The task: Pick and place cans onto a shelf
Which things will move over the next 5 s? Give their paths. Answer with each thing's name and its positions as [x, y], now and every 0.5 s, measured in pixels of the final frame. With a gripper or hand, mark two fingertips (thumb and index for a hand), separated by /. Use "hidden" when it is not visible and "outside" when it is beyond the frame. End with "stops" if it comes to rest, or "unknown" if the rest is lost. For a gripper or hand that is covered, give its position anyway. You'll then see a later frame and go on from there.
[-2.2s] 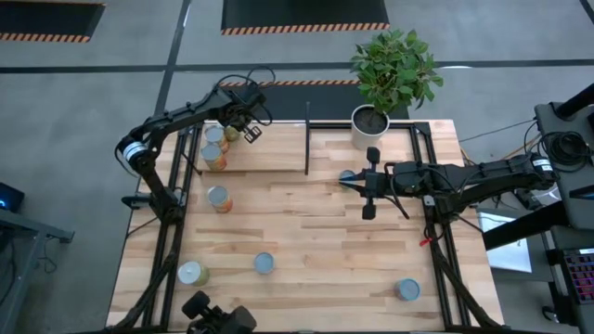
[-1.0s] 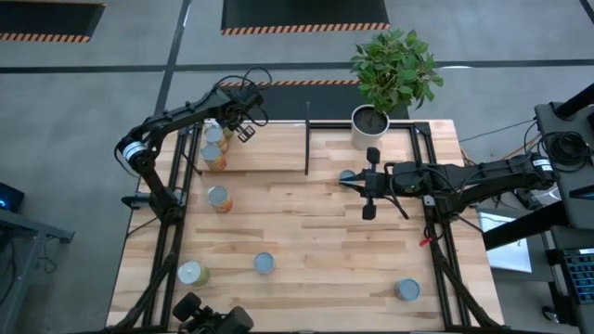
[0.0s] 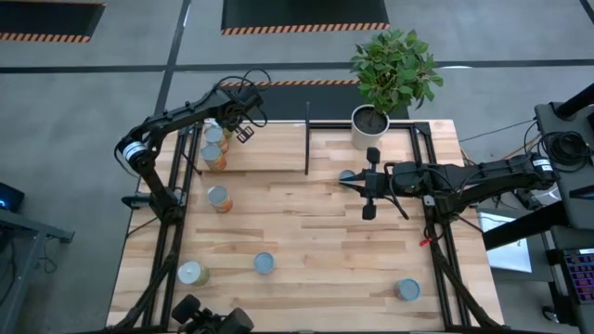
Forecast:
robot's left gripper: [229, 120]/[229, 120] [238, 122]/[238, 122] [258, 166]/[258, 166] [252, 207]/[252, 207] [235, 239]/[235, 239] [244, 269]/[244, 269] [260, 277]/[261, 278] [260, 263]/[269, 278] [257, 257]/[272, 277] stops

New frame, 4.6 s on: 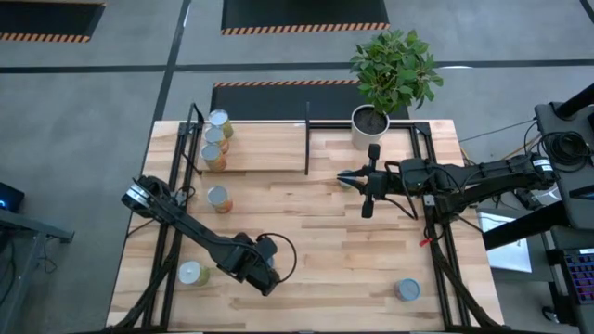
short orange can: [265, 263] [265, 263] [265, 263] hidden hidden hidden hidden hidden hidden hidden [271, 158]
hand on the right: outside outside outside outside [53, 164]/[58, 167] [82, 58]/[86, 60] outside outside outside outside outside
robot's left gripper: [257, 253]/[271, 272] [260, 257]/[274, 274] [261, 255]/[272, 270] [277, 216]/[285, 234] [274, 166]/[280, 183] [266, 148]/[275, 161] stops

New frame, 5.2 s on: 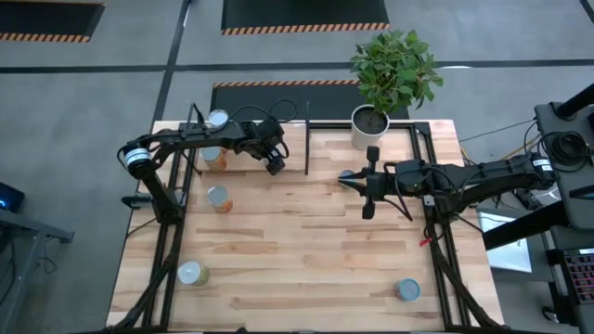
short green can: [347, 179] [347, 179] [347, 179] [347, 179] [347, 179] [347, 179] hidden hidden hidden hidden [332, 184]
robot's left gripper: [268, 149]/[278, 162] [269, 142]/[281, 158] [293, 152]/[300, 176] [256, 165]/[269, 194] [233, 157]/[247, 184] [226, 152]/[241, 180] stops
robot's right gripper: [338, 179]/[338, 179] [338, 179]/[338, 179] [338, 179]/[338, 179] [337, 179]/[337, 179] [339, 193]/[339, 193] [343, 180]/[344, 179] [338, 181]/[353, 174] [339, 184]/[356, 176] [341, 184]/[354, 178] [339, 185]/[351, 179] [331, 192]/[341, 185]

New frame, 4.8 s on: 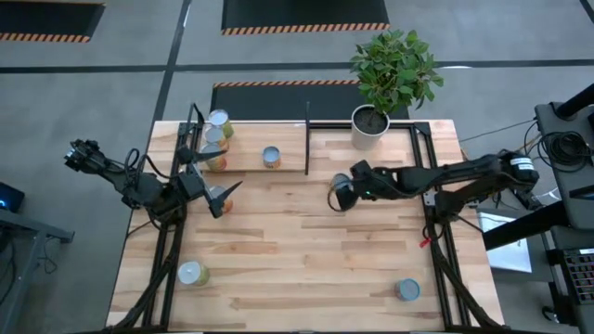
short green can: [341, 184] [319, 184] [290, 180] [265, 168] [249, 159] [243, 156] [242, 159] [245, 159] [247, 159] [250, 159] hidden
robot's left gripper: [227, 152]/[241, 180] [224, 150]/[239, 178] [223, 149]/[238, 177] [217, 145]/[233, 172] [208, 139]/[223, 166] [207, 139]/[223, 166] [207, 139]/[223, 166] [208, 140]/[224, 166] [218, 147]/[233, 174] [229, 151]/[244, 175] [242, 149]/[252, 163]
robot's right gripper: [336, 190]/[347, 184] [317, 192]/[327, 182] [290, 189]/[298, 174] [268, 177]/[275, 161] [249, 163]/[254, 149] [246, 163]/[249, 148] [244, 163]/[247, 148] [246, 164]/[249, 146] [264, 181]/[265, 164] [288, 211]/[289, 197] [310, 206]/[311, 196]

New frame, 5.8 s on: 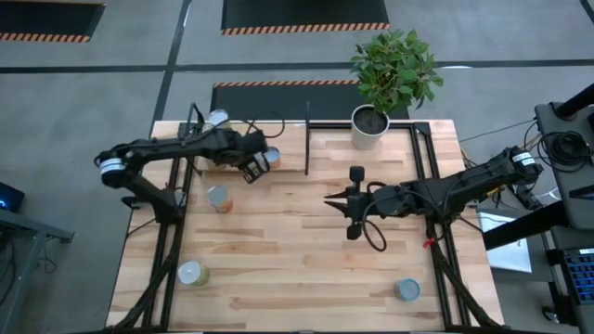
robot's left gripper: [246, 157]/[246, 157] [250, 157]/[250, 157] [249, 158]/[249, 158] [247, 160]/[247, 160] [243, 162]/[243, 162] [248, 154]/[248, 154] [270, 156]/[270, 156] [268, 160]/[268, 160] [266, 159]/[266, 159] [271, 153]/[271, 153] [283, 191]/[283, 191]

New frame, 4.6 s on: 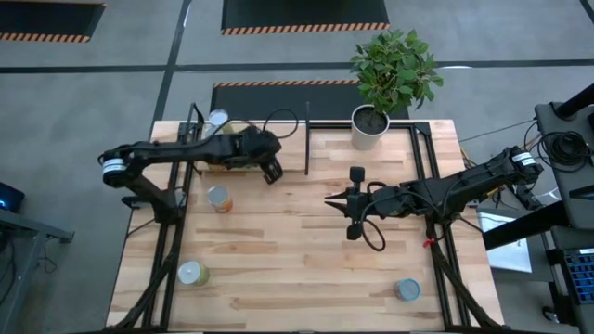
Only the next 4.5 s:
short can with blue-grey lid: [407, 289] [407, 289] [407, 289] hidden hidden hidden hidden hidden hidden [312, 233]
robot's left gripper: [274, 154]/[274, 154] [283, 202]/[283, 202] [276, 221]/[276, 221] [278, 213]/[278, 213] [278, 213]/[278, 213] [278, 213]/[278, 213] [279, 214]/[279, 214] [279, 214]/[279, 214] [271, 205]/[271, 205] [248, 188]/[248, 188]
robot's right gripper: [324, 201]/[324, 199] [325, 204]/[325, 202] [338, 239]/[338, 238] [388, 282]/[389, 281] [415, 298]/[416, 297] [406, 299]/[420, 289] [402, 300]/[421, 287] [402, 299]/[416, 289] [363, 283]/[376, 271] [302, 228]/[309, 211]

